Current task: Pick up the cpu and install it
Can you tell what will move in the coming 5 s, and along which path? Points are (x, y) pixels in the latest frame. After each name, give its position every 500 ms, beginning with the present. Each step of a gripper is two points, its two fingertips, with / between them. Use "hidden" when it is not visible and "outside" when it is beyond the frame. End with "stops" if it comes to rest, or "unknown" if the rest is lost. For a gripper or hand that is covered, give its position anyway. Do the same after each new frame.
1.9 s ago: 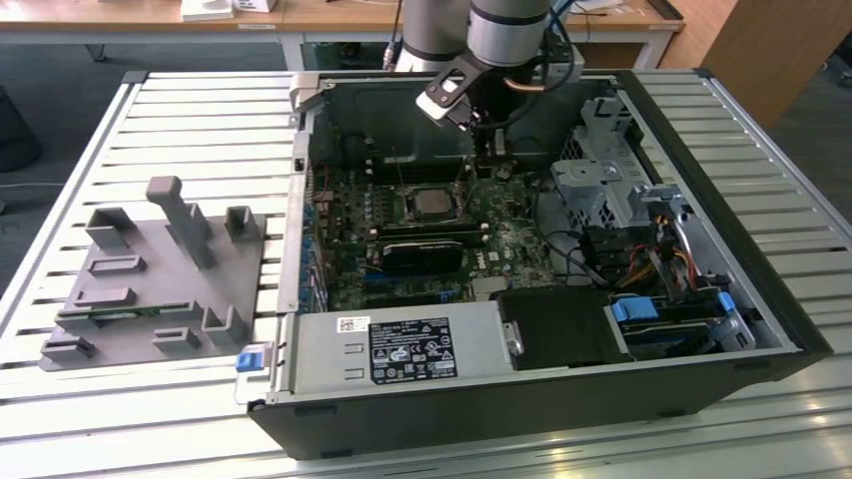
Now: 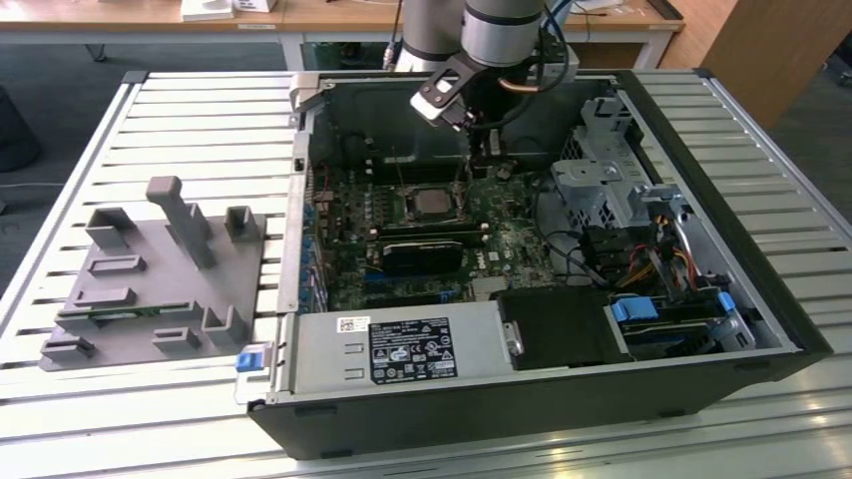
metal CPU socket retention plate: (462, 180) (461, 180) (460, 180) (459, 180) (442, 186) (433, 196) stops
gripper: (476, 185)/(476, 185) (475, 185)/(475, 185) (474, 185)/(474, 185) (471, 185)/(471, 185) (469, 186)/(469, 185) (468, 186)/(468, 185) (466, 186)/(466, 186) (465, 186)/(464, 186) (462, 186)/(462, 186) (456, 187)/(456, 187) (451, 188)/(451, 187)

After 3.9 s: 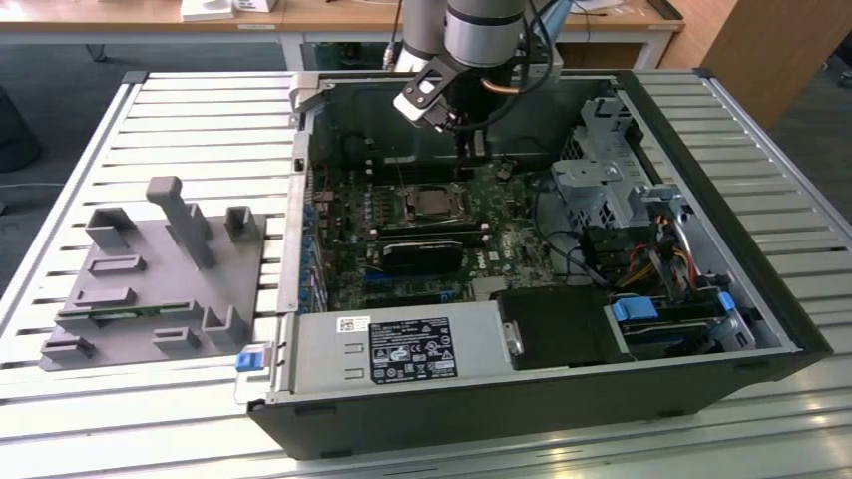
gripper: (463, 186)/(463, 186) (457, 187)/(457, 186) (452, 188)/(452, 187) (445, 189)/(445, 188) (441, 193)/(441, 193) (439, 197)/(438, 197) (428, 199)/(428, 199) (426, 201)/(426, 201) stops

